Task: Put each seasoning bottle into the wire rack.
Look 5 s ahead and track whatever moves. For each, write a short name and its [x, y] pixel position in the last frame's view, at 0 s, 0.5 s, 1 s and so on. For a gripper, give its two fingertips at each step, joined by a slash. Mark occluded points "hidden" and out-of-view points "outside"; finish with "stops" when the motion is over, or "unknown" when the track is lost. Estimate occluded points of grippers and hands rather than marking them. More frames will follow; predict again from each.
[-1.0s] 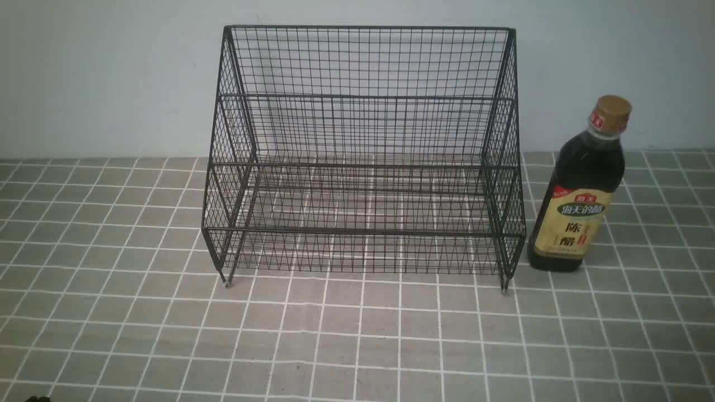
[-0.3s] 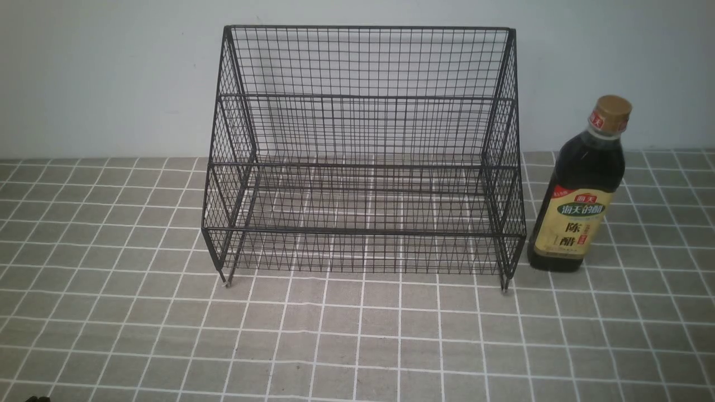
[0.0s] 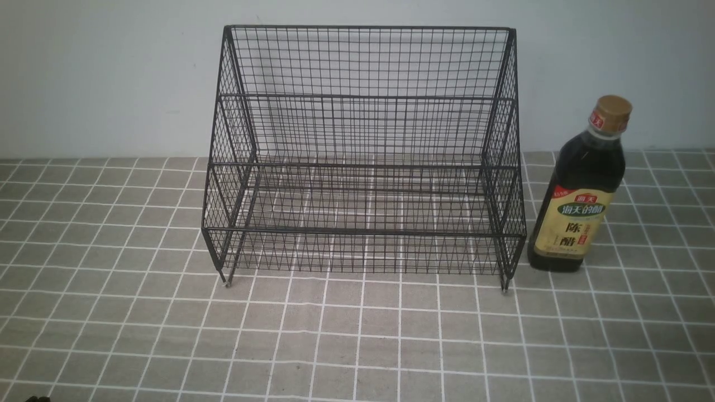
dark vinegar bottle with yellow label: [579, 188] [579, 188] [579, 188] [579, 188] [581, 188] [611, 154] [610, 93] [501, 65] [480, 123] [475, 140] [473, 139]
robot's right gripper: outside outside outside [650, 72]/[688, 72] [578, 107]/[639, 103] [601, 121]/[633, 117] outside outside [465, 48]/[494, 42] [465, 55]/[508, 49] [605, 43]/[651, 34]

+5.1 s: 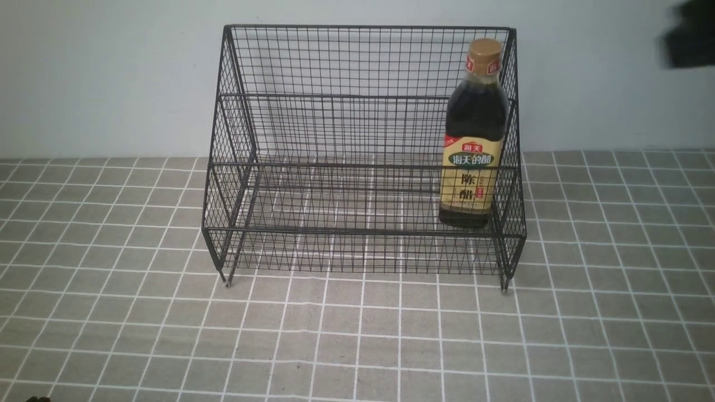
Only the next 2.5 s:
robot's right gripper: [694, 44]/outside outside outside outside outside outside

